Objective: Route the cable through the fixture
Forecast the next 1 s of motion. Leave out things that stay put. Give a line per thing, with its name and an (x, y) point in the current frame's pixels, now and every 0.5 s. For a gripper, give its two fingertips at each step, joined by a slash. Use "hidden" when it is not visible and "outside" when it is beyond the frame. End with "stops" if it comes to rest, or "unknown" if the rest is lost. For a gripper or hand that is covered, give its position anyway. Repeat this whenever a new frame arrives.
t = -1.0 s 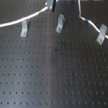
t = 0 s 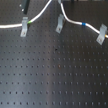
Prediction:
robot gripper: (25, 14)/(60, 4) (27, 20)/(58, 8) (26, 23)/(56, 10)

